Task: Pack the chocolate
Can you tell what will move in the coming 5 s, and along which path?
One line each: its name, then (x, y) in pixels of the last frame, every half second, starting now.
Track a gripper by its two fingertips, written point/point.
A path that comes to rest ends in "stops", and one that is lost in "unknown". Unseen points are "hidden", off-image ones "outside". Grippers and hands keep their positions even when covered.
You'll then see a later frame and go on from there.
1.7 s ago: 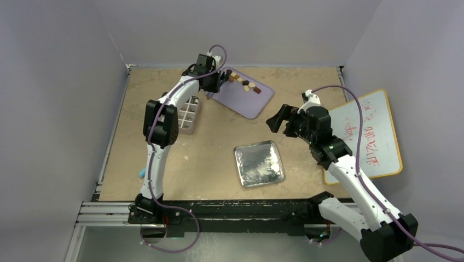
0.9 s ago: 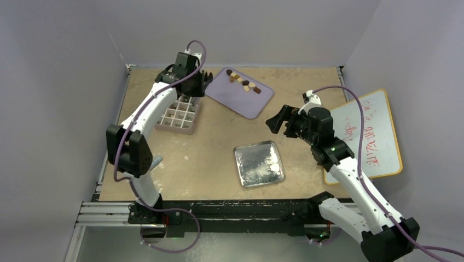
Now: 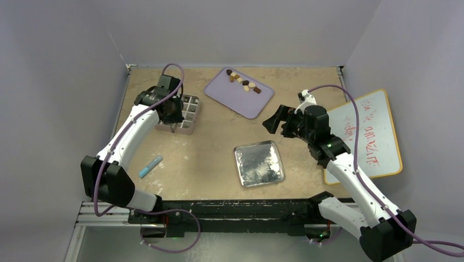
black-tipped metal tongs: (176, 115) (178, 116) (179, 112) (188, 95) (214, 89) (227, 85) (226, 87) (226, 89) (223, 89) (210, 93) (192, 108)
robot's left gripper: (175, 121)/(180, 121) (176, 125)/(181, 125) (175, 125)/(182, 125) (188, 97)/(193, 97) (217, 94)/(222, 94) (225, 91)/(230, 91) (223, 91)/(229, 91) (225, 94)/(228, 95) (221, 93)/(225, 94) (210, 103)/(214, 104) (190, 113)/(194, 113)

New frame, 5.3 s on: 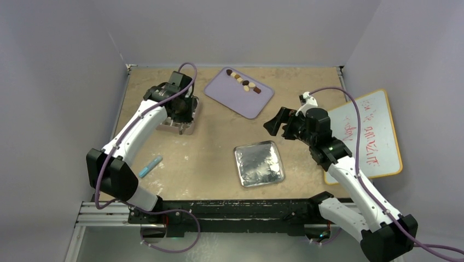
black-tipped metal tongs: (185, 117) (184, 120) (185, 119) (190, 109) (205, 92) (218, 86) (221, 85) stops
robot's left gripper: (186, 122)/(190, 122) (184, 125)/(188, 125) (182, 128)/(188, 128) (183, 118)/(190, 118) (203, 98)/(208, 98) (217, 88)/(222, 89) stops

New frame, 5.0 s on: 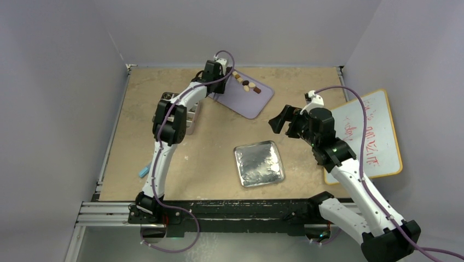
black-tipped metal tongs: (222, 84) (223, 84) (220, 84) (214, 80) (203, 96) (192, 112) (181, 128) (181, 125) (181, 122) (193, 107) (209, 90)
dark chocolate piece: (229, 72) (229, 72) (227, 69) hidden hidden hidden hidden hidden hidden hidden (186, 126)
robot's left gripper: (219, 88)/(224, 90) (219, 89)/(223, 90) (218, 87)/(222, 88) (211, 84)/(215, 84) (193, 97)/(198, 98) (178, 124)/(184, 124) (180, 135)/(185, 134) (180, 138)/(187, 138) (178, 133)/(186, 133) (182, 125)/(189, 125) (207, 95)/(213, 95)

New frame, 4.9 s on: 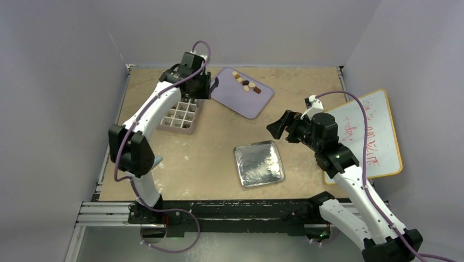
black-tipped metal tongs: (206, 91) (222, 88) (228, 88) (230, 89) (230, 88) (227, 87) (225, 86) (230, 87) (235, 88) stops
robot's left gripper: (204, 97)/(210, 97) (221, 91)/(227, 92) (225, 93)/(230, 95) (226, 93)/(231, 95) (227, 94)/(231, 95) (224, 91)/(228, 93) (222, 90)/(226, 91) (226, 91)/(230, 93) (231, 91)/(236, 92) stops

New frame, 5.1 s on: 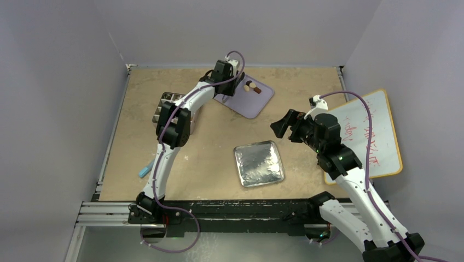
black-tipped metal tongs: (233, 88) (232, 90) (231, 90) (230, 88) (231, 87) (234, 90) (237, 93) (241, 95) (245, 97) (250, 99) (250, 101)
robot's left gripper: (229, 91)/(234, 93) (228, 94)/(232, 96) (227, 95)/(231, 96) (226, 93)/(231, 95) (225, 90)/(231, 92) (233, 94)/(240, 97) (239, 98)/(245, 102) (239, 98)/(245, 101) (241, 103)/(246, 105) (252, 99)/(257, 101) (253, 103)/(258, 104)
robot's right gripper: (272, 124)/(290, 127) (272, 124)/(290, 126) (272, 124)/(290, 126) (272, 124)/(290, 126) (263, 120)/(280, 125) (255, 89)/(265, 95) (252, 88)/(260, 94) (251, 93)/(260, 99) (258, 91)/(272, 101) (261, 93)/(267, 110) (261, 91)/(262, 99)

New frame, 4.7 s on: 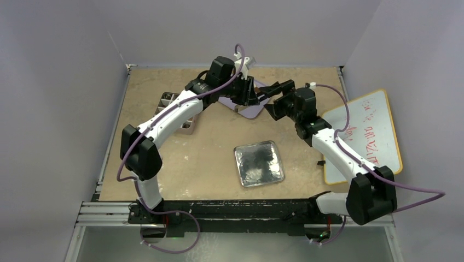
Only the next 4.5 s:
black-tipped metal tongs: (252, 100) (249, 102) (248, 102) (248, 102) (246, 101) (246, 100) (245, 93) (243, 89) (243, 94) (243, 100)
robot's left gripper: (254, 101)/(259, 102) (252, 103)/(256, 104) (243, 102)/(249, 104) (239, 100)/(247, 105) (240, 104)/(248, 110) (242, 106)/(248, 109) (241, 105)/(245, 108) (237, 93)/(242, 96) (233, 97)/(239, 99) (237, 100)/(243, 102)
robot's right gripper: (261, 88)/(265, 104) (260, 93)/(261, 98) (259, 97)/(260, 102) (257, 97)/(258, 102) (256, 97)/(256, 102) (255, 97)/(256, 102) (259, 99)/(260, 112) (272, 104)/(281, 119) (282, 111)/(295, 124) (282, 111)/(296, 124)

